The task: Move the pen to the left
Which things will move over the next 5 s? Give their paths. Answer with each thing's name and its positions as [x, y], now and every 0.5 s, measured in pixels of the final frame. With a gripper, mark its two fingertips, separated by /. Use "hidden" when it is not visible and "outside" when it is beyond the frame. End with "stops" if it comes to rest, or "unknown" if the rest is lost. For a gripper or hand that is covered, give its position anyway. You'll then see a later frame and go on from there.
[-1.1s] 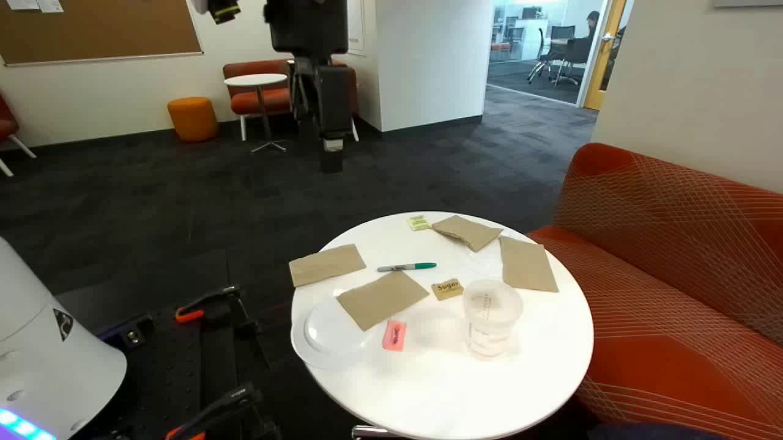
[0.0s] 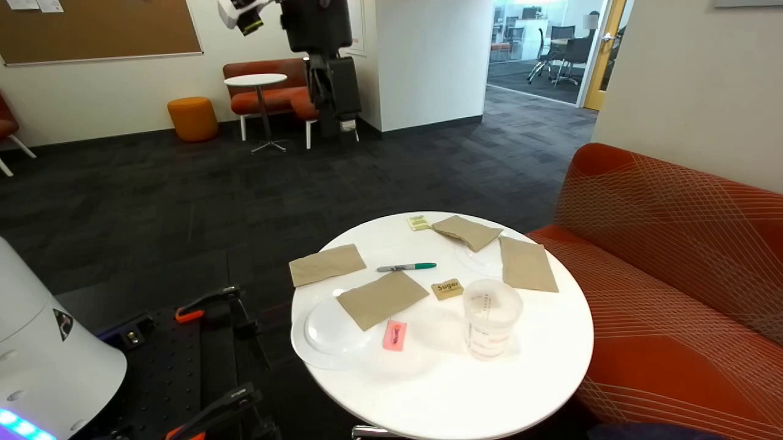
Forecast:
gripper: [351, 148]/[332, 135] [374, 149]/[363, 135] [397, 188]/[388, 168] [401, 218]/[392, 197] [401, 238]/[392, 216] [408, 249]/[400, 226] [415, 252]/[406, 229] [417, 253]/[408, 231] [421, 258]/[411, 235] [425, 265]/[416, 242] [421, 267]/[415, 252]

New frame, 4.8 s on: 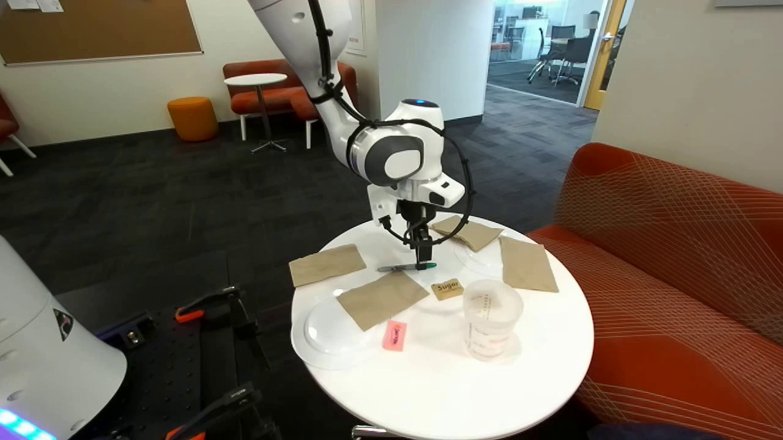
green-capped marker pen: [406, 266] [406, 265] [405, 263] [404, 250] [398, 234] [388, 229] [385, 238] [398, 246] stops
gripper: [423, 268]/[415, 247] [418, 265]/[416, 258] [417, 264]/[416, 260] [417, 249]/[415, 246] [409, 230]/[407, 227] [397, 225]/[394, 223] [397, 231]/[393, 229] [403, 231]/[385, 226] [417, 218]/[386, 210] [419, 209]/[388, 201] [418, 206]/[386, 198]

